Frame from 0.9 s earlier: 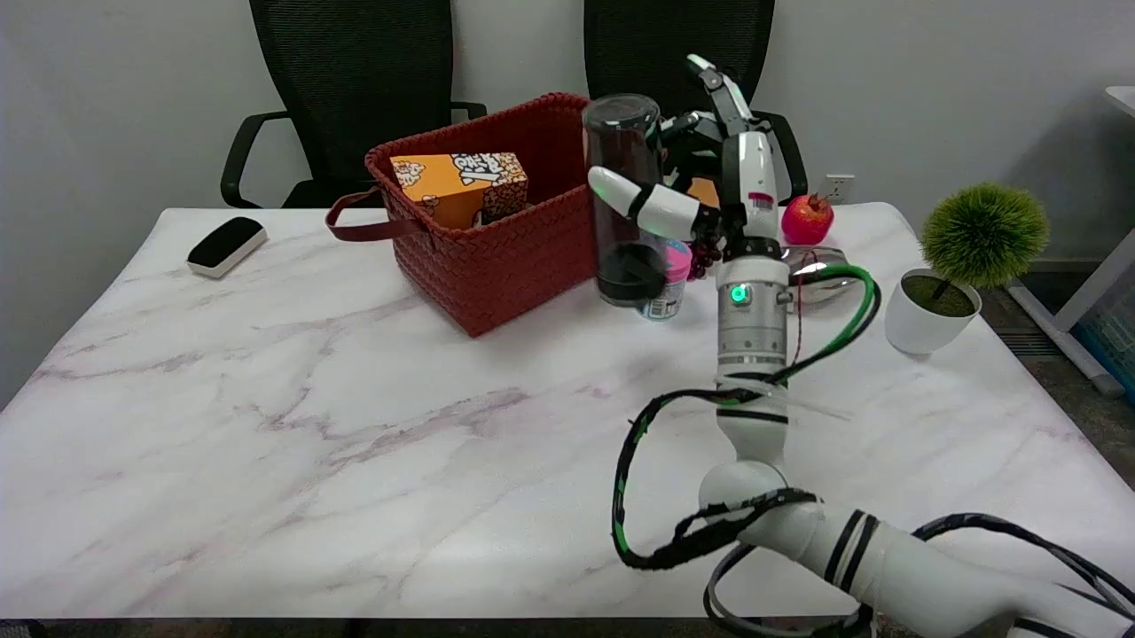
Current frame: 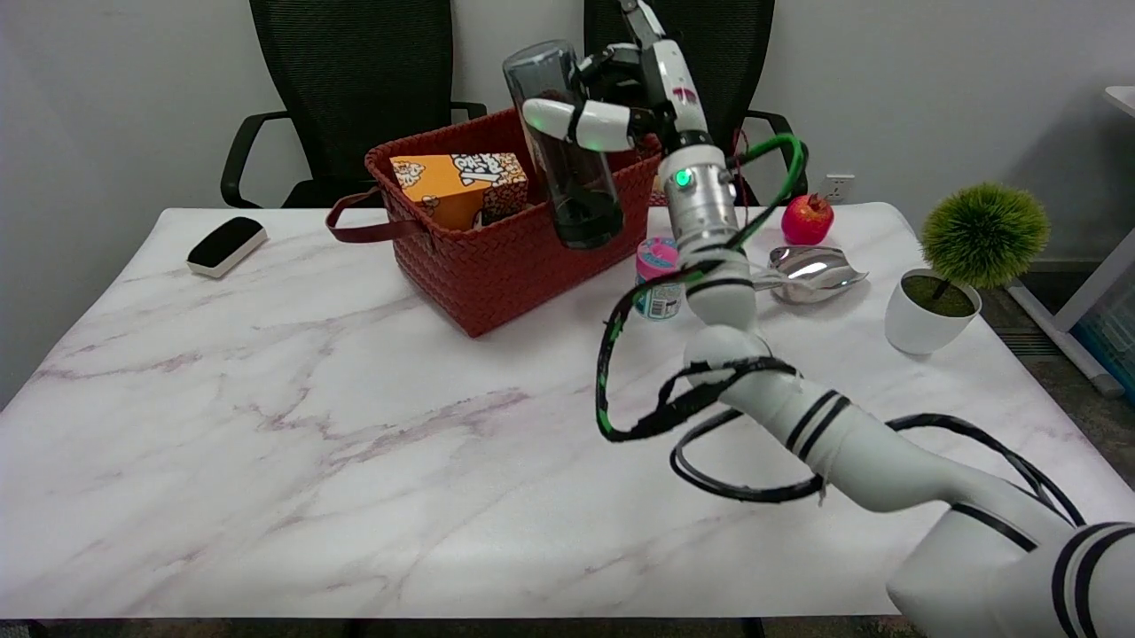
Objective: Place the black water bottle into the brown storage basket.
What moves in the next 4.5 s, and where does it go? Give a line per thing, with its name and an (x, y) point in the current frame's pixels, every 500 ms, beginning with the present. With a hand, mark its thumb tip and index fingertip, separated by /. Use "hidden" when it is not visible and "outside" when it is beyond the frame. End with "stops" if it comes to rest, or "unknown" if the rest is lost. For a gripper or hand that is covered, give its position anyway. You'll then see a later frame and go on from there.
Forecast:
black translucent water bottle: (564, 145) (518, 82) (515, 71) (524, 97) (550, 116) (574, 146) (596, 181) stops
white five-fingered robot hand: (527, 110)/(614, 0) (489, 53)/(573, 0) (476, 35)/(556, 0) (500, 71)/(572, 0) (517, 125)/(591, 9) (513, 121)/(589, 6) (505, 101)/(584, 0) (478, 44)/(580, 0) (481, 78)/(590, 0) (495, 135)/(601, 0)

